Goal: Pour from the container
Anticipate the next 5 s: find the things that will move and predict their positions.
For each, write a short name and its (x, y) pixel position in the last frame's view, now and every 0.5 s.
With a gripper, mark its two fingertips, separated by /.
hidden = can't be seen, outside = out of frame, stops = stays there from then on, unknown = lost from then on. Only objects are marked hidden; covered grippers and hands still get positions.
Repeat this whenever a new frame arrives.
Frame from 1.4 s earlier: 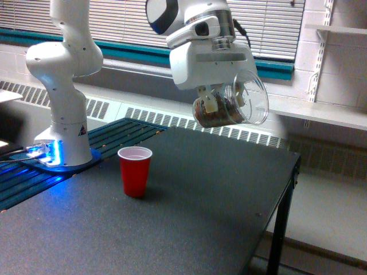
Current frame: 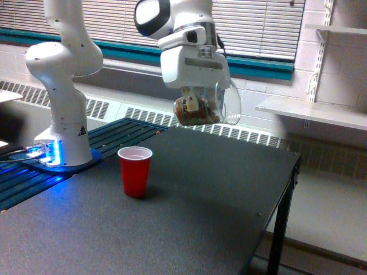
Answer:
clear plastic jar: (208, 103) (188, 111) (175, 103) (165, 106) (154, 107) (145, 110) (140, 112) (138, 110) (135, 105) (131, 102) (127, 100)
pile of brown nuts: (197, 113) (177, 119) (165, 110) (157, 111) (146, 111) (138, 113) (134, 115) (131, 113) (128, 108) (124, 105) (120, 104)
single brown nut: hidden hidden hidden hidden hidden hidden (169, 150) (189, 183) (199, 182) (203, 182) (203, 182)
single brown nut: hidden hidden hidden hidden hidden hidden hidden (163, 151) (185, 205) (194, 226) (194, 226)
gripper: (202, 112)/(204, 112) (185, 118)/(187, 118) (172, 110)/(174, 111) (166, 109)/(167, 110) (151, 115)/(153, 115) (144, 112)/(145, 112) (139, 115)/(141, 116) (137, 114)/(138, 114) (135, 106)/(136, 107) (128, 105)/(130, 105) (124, 102)/(125, 102)

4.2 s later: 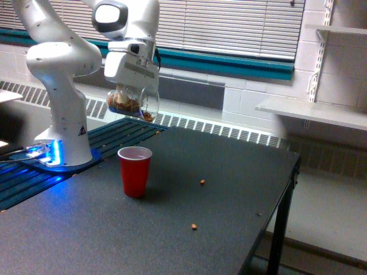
clear plastic jar: (134, 103) (129, 101) (125, 99) (125, 105) (123, 112) (123, 118) (124, 122) stops
pile of brown nuts: (126, 105) (122, 104) (118, 103) (118, 107) (120, 117) (124, 127) (129, 134) (135, 143) (137, 148) hidden hidden
gripper: (132, 106)/(134, 106) (126, 103)/(128, 103) (123, 102)/(125, 102) (123, 107)/(125, 107) (119, 116)/(121, 116) (120, 122)/(122, 122) stops

